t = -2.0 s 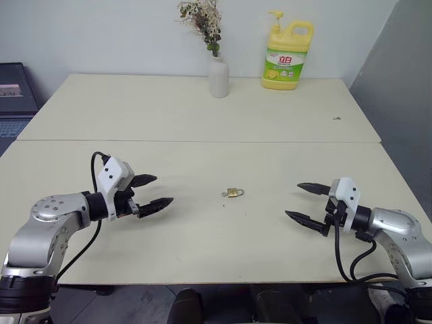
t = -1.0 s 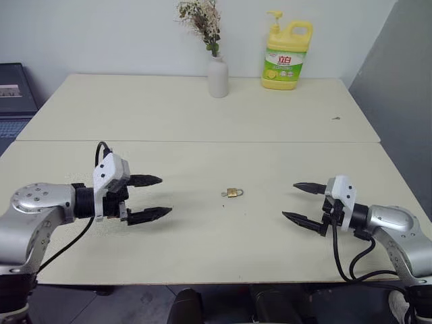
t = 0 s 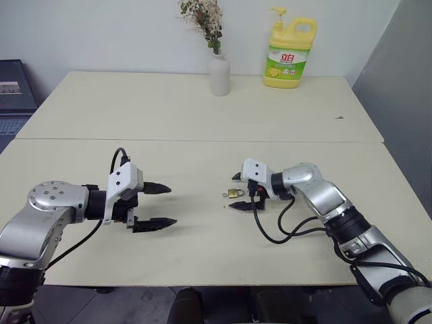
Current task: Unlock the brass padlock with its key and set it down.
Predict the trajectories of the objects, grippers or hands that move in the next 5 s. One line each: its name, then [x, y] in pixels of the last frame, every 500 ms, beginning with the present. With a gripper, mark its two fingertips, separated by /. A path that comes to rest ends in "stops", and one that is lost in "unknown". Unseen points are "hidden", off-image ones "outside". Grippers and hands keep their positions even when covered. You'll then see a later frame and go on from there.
brass padlock: [234, 192] [234, 192] [230, 194] [236, 193] [238, 192] [240, 187] [244, 178] [245, 159] [239, 157] [236, 158] [235, 157]
small silver key: [225, 194] [225, 194] [221, 194] [226, 194] [227, 193] [229, 188] [232, 178] [232, 159] [226, 157] [224, 158] [223, 157]
left gripper: [171, 190]/[178, 221] [173, 193]/[179, 223] [175, 193]/[180, 223] [175, 193]/[182, 223] [182, 183]/[191, 208] [189, 176]/[198, 199] [192, 177]/[200, 199] [194, 170]/[203, 192] [210, 147]/[222, 168] [219, 146]/[227, 161] [222, 157]/[224, 161]
right gripper: [232, 178]/[228, 205] [231, 181]/[228, 207] [227, 189]/[225, 198] [232, 188]/[231, 198] [234, 187]/[233, 197] [235, 182]/[235, 193] [238, 171]/[238, 184] [240, 151]/[240, 164] [234, 149]/[234, 163] [231, 151]/[232, 164] [229, 150]/[230, 163]

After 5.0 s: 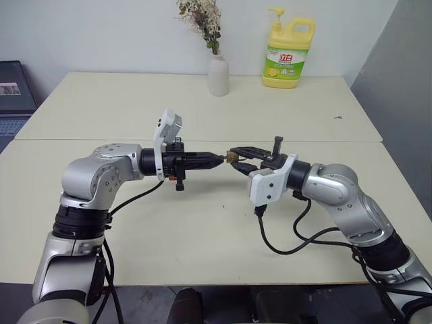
left gripper: [222, 157]/[224, 161] [223, 157]/[225, 160] [224, 155]/[227, 161] [226, 158]/[227, 160] [226, 157]/[227, 159] [226, 156]/[227, 158] [226, 155]/[227, 157] [226, 155]/[227, 157] [219, 150]/[223, 167] [223, 152]/[227, 162] [224, 158]/[229, 170]

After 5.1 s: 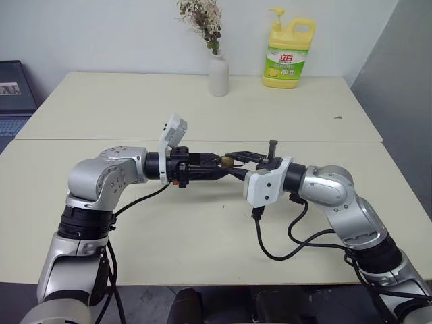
left gripper: [224, 159]/[229, 172] [226, 155]/[230, 165] [226, 155]/[230, 165] [227, 159]/[230, 162] [224, 160]/[228, 163] [223, 160]/[226, 163] [225, 157]/[228, 161] [226, 156]/[229, 160] [225, 158]/[229, 163] [224, 161]/[228, 165] [223, 163]/[227, 167]
right gripper: [225, 155]/[226, 169] [225, 155]/[225, 169] [225, 155]/[225, 169] [225, 155]/[225, 169] [240, 148]/[237, 174] [253, 143]/[247, 177] [242, 150]/[239, 168] [230, 157]/[231, 159] [232, 160]/[233, 163] [234, 164]/[234, 167] [234, 168]/[236, 171]

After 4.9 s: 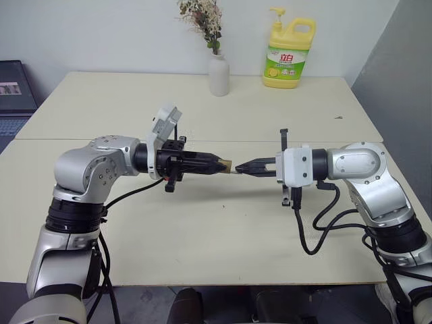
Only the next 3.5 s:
brass padlock: [229, 168] [228, 167] [227, 165] [222, 182] [220, 197] [217, 199] stops
left gripper: [223, 163]/[227, 167] [223, 161]/[226, 165] [222, 158]/[225, 163] [219, 178]/[221, 180] [218, 192]/[221, 195] [211, 193]/[217, 200] [186, 180]/[195, 195] [171, 179]/[182, 204]
right gripper: [235, 167]/[236, 170] [237, 178]/[238, 180] [240, 190]/[241, 192] [257, 192]/[257, 194] [260, 197]/[260, 199] [258, 198]/[258, 200] [256, 200]/[256, 202] [257, 203]/[257, 206]

